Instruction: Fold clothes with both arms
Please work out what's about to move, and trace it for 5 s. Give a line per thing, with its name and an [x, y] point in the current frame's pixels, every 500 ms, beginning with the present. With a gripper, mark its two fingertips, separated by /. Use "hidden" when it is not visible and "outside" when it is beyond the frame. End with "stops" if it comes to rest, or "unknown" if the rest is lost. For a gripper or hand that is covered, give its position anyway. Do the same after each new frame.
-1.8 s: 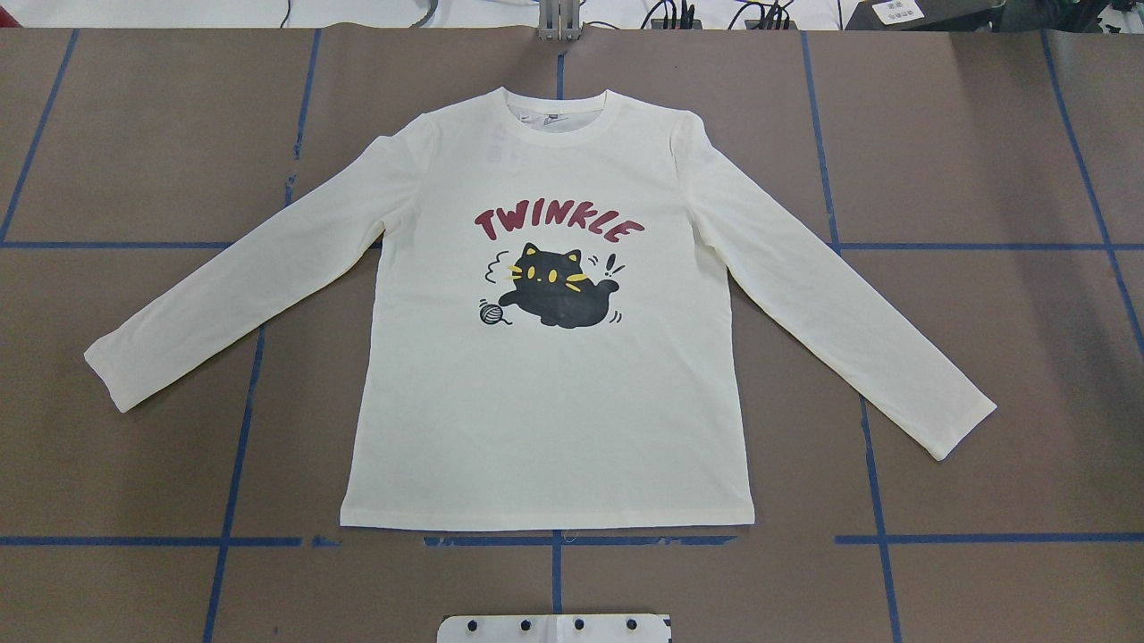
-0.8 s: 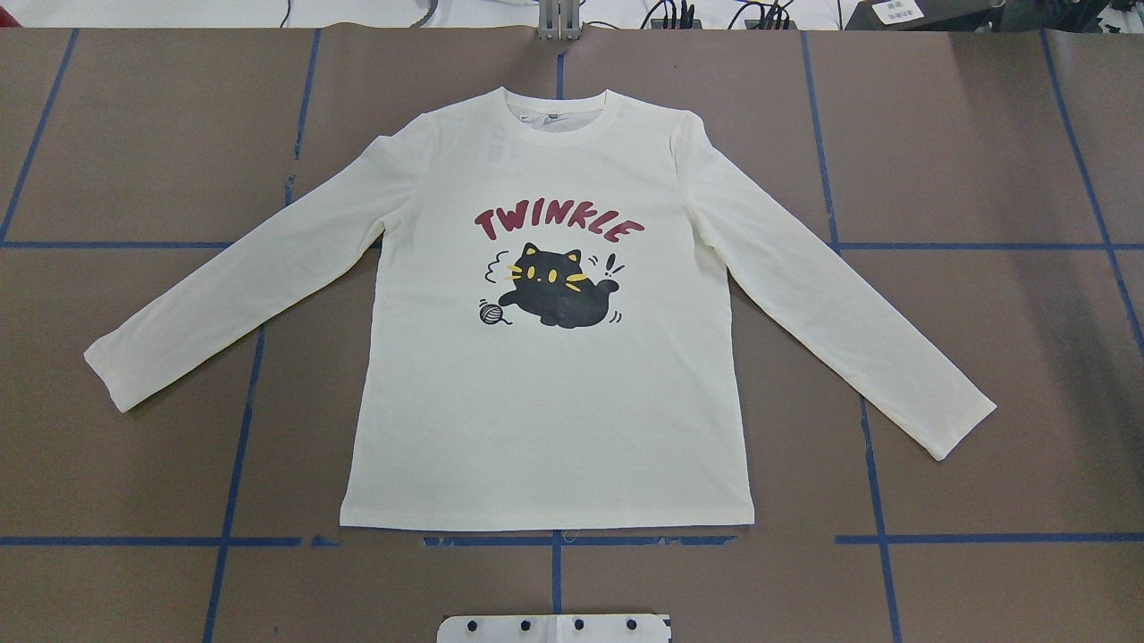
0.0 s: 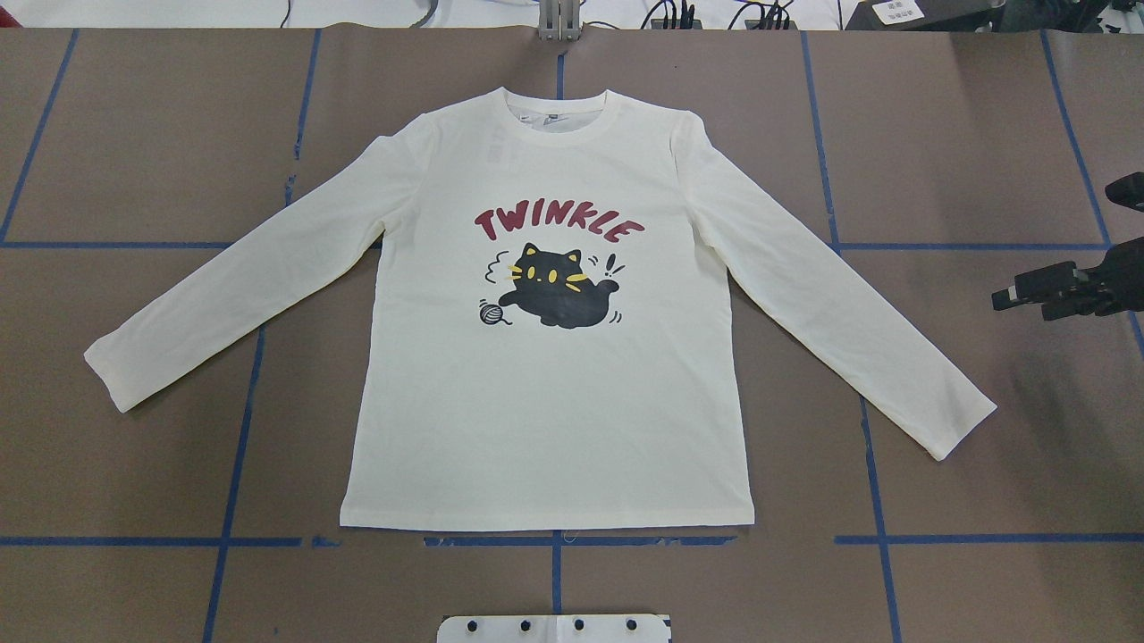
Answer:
white long-sleeve cat shirt: [549, 311] [549, 311] [549, 311] [549, 311] [549, 311] [537, 308] [518, 313] [511, 315] stops
robot's left gripper: outside outside outside outside outside outside outside outside outside outside [58, 239]/[114, 245]
robot's right gripper: [995, 305]/[1042, 315] [982, 372]/[1033, 385] [962, 388]/[1007, 408] [964, 393]/[997, 409] [968, 401]/[969, 402] [839, 311]/[840, 311] [653, 185]/[654, 186] [462, 168]/[463, 169] [367, 239]/[372, 241] [331, 227]/[384, 247] [470, 173]/[530, 203]

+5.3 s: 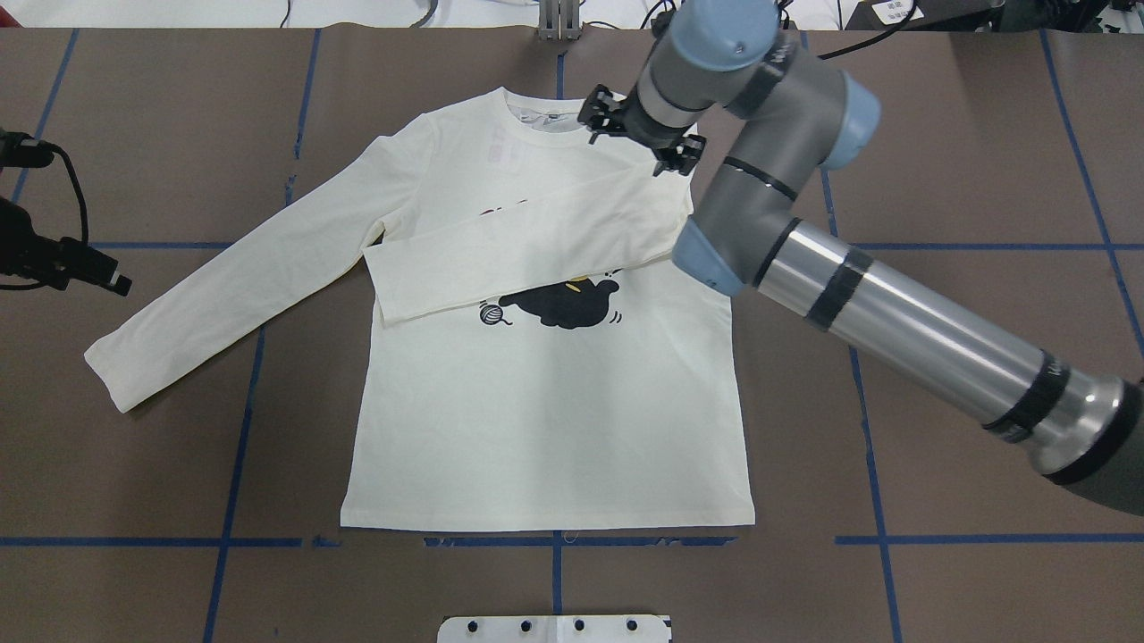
white long-sleeve cat shirt: [509, 316] [509, 316] [509, 316] [509, 316] [509, 316] [509, 316] [509, 316] [511, 316] [518, 315] [540, 318] [551, 324]
robot's left gripper: [70, 284]/[127, 290] [45, 315]/[100, 323] [12, 344]/[67, 353] [14, 337]/[71, 344] [47, 327]/[103, 334] [69, 346]/[121, 353] [86, 352]/[120, 357] [113, 350]/[114, 350] [212, 302]/[213, 301] [464, 233]/[466, 232] [649, 242]/[650, 241]
robot's right gripper: [598, 141]/[656, 170] [674, 147]/[734, 173] [755, 140]/[814, 167] [776, 146]/[834, 172] [774, 152]/[833, 178] [770, 163]/[828, 188] [774, 167]/[832, 191] [775, 167]/[833, 190] [781, 169]/[840, 194] [843, 199]/[903, 218] [864, 198]/[923, 215]

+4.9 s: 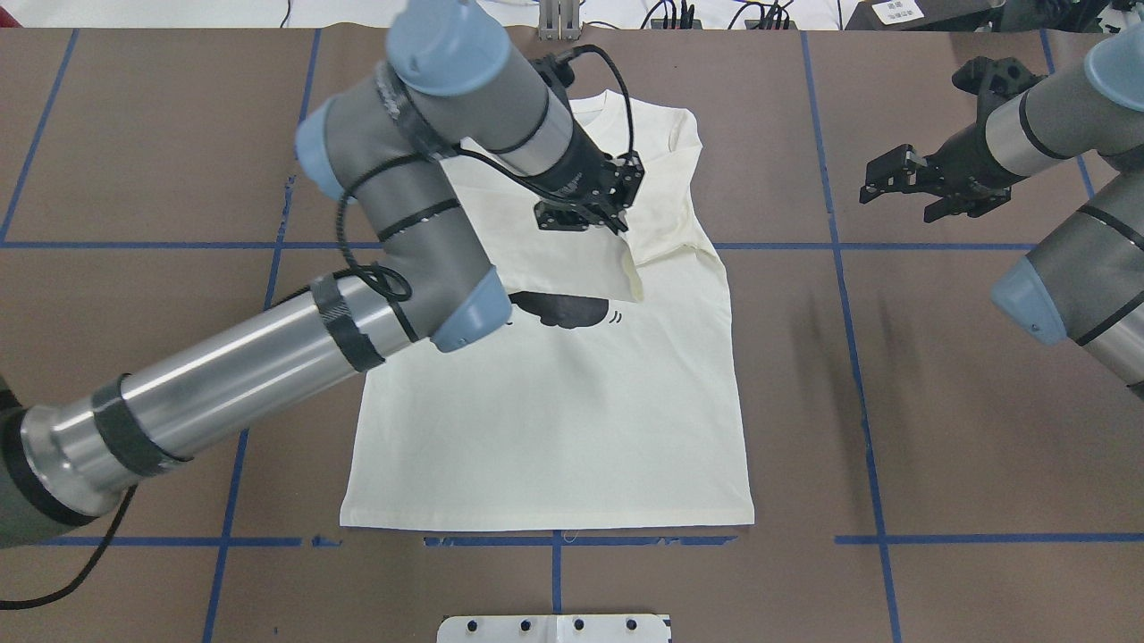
robot's left gripper: [623, 229]/[624, 229] [695, 267]/[700, 265] [678, 262]/[710, 243] [531, 244]/[564, 228] [419, 268]/[452, 257] [395, 287]/[429, 276] [391, 289]/[426, 278] [388, 291]/[427, 279] [390, 290]/[429, 278] [363, 342]/[401, 327] [338, 462]/[373, 446]
robot's right gripper: [863, 198]/[923, 215] [862, 196]/[922, 214] [856, 196]/[914, 213] [770, 238]/[826, 265] [709, 411]/[767, 443] [708, 500]/[764, 530] [717, 496]/[770, 523] [722, 495]/[769, 519] [738, 506]/[744, 509] [731, 499]/[733, 500] [733, 488]/[734, 489]

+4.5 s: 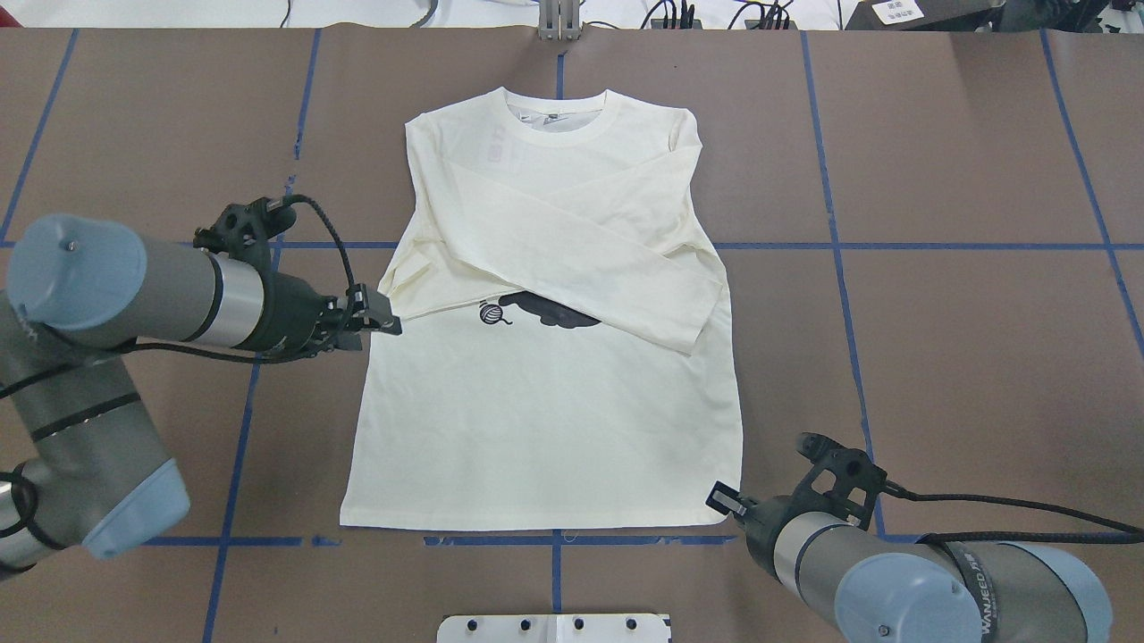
white long-sleeve cat shirt: [552, 325] [552, 325] [552, 325] [552, 325] [552, 325] [552, 325] [552, 325] [552, 325] [552, 325] [552, 326] [559, 368]
robot's left gripper: [364, 340]/[402, 325] [338, 460]/[373, 445] [336, 506]/[371, 490] [338, 516]/[369, 503] [351, 518]/[355, 516] [351, 521]/[351, 520] [334, 536]/[365, 522] [334, 536]/[363, 523] [344, 526]/[350, 523] [353, 514]/[353, 514] [367, 558]/[368, 558]
robot's right gripper: [731, 499]/[733, 501] [732, 488]/[734, 489] [735, 486]/[736, 487] [735, 487]/[737, 488] [735, 486]/[736, 488] [734, 487]/[735, 488] [734, 487]/[736, 488] [735, 487]/[737, 488] [737, 487]/[738, 488] [737, 486]/[739, 487] [750, 535]/[752, 536]

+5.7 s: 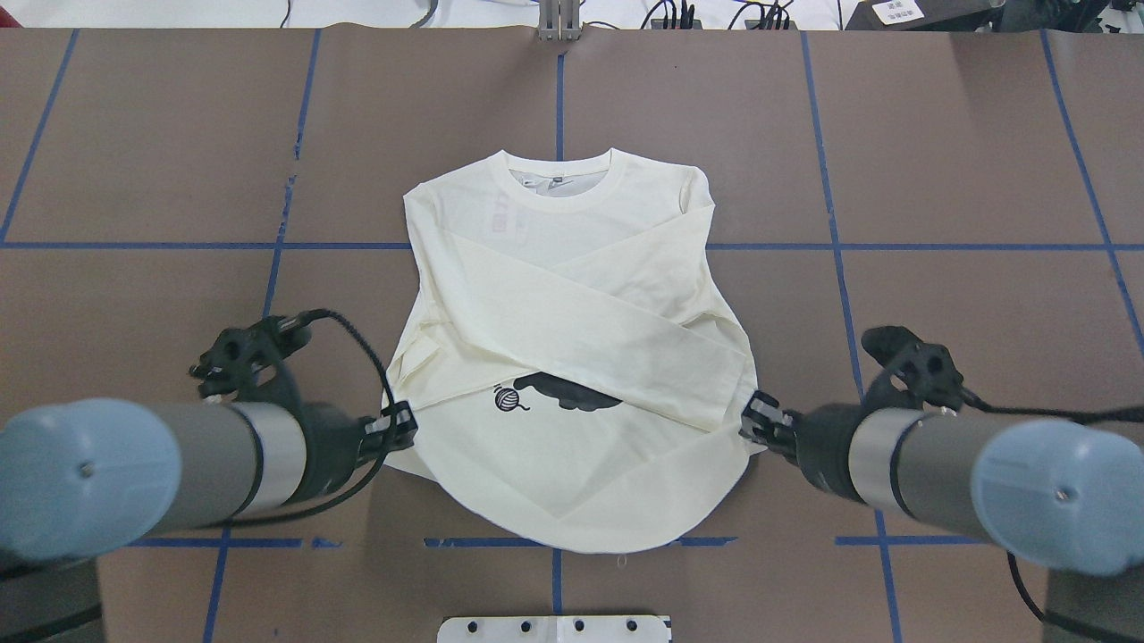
white long-sleeve cat shirt: [567, 350] [569, 300] [564, 273] [560, 266] [558, 263] [558, 263] [558, 263] [558, 263] [558, 263] [558, 263] [581, 296]
robot's left gripper: [406, 439]/[406, 438] [415, 255]/[415, 255] [394, 187]/[394, 187] [386, 180]/[386, 180] [369, 177]/[373, 175] [350, 165]/[371, 159] [353, 161]/[374, 156] stops
robot's right gripper: [749, 432]/[750, 434] [732, 252]/[734, 253] [723, 177]/[724, 178] [717, 174]/[719, 175] [711, 172]/[722, 179] [701, 172]/[723, 188] [724, 251]/[754, 273] [724, 305]/[760, 332] [717, 326]/[753, 353] [727, 334]/[757, 356] [737, 344]/[738, 344]

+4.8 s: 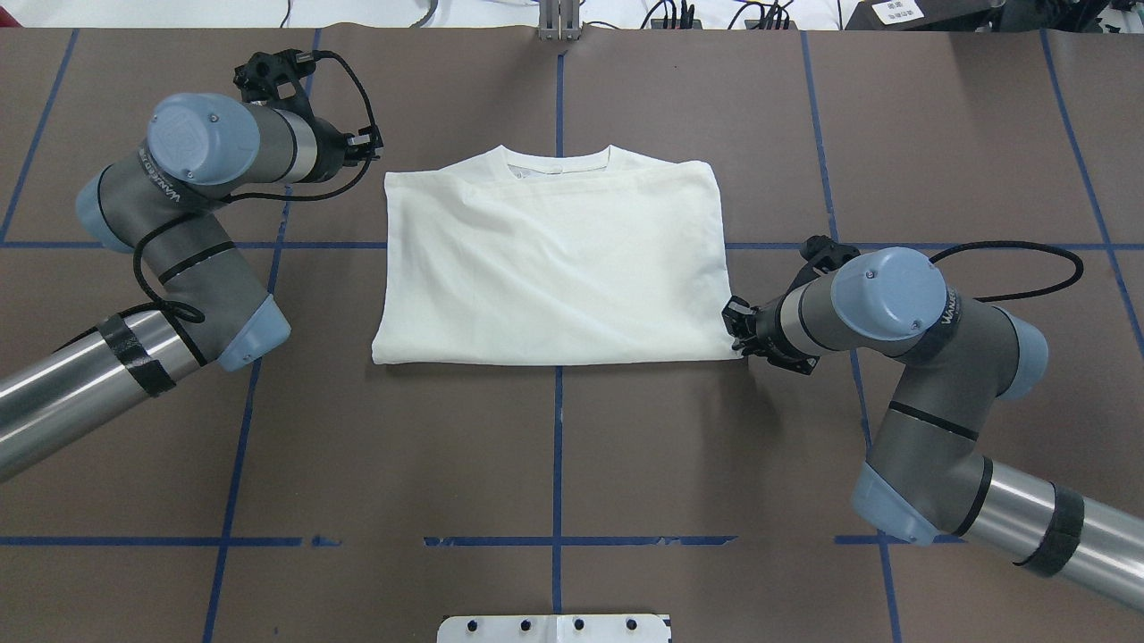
white long-sleeve cat shirt: [558, 263] [606, 333] [655, 403] [690, 454] [690, 454] [690, 454] [690, 454] [690, 454] [681, 450] [642, 411] [586, 338]
robot's left gripper: [357, 158]/[378, 152] [368, 153]/[388, 147] [391, 164]/[414, 157] [402, 183]/[426, 175] [430, 239]/[458, 226] [474, 377]/[502, 359] [481, 434]/[509, 417] [479, 437]/[506, 422] [484, 421]/[489, 418] [457, 336]/[462, 333] [467, 186]/[471, 183]
robot's right gripper: [736, 342]/[746, 349] [739, 348]/[739, 349] [797, 507]/[798, 508] [810, 623]/[828, 630] [747, 446]/[806, 479] [746, 270]/[802, 310] [747, 214]/[799, 255] [745, 204]/[797, 245] [743, 202]/[795, 243] [743, 202]/[795, 243] [716, 204]/[767, 244]

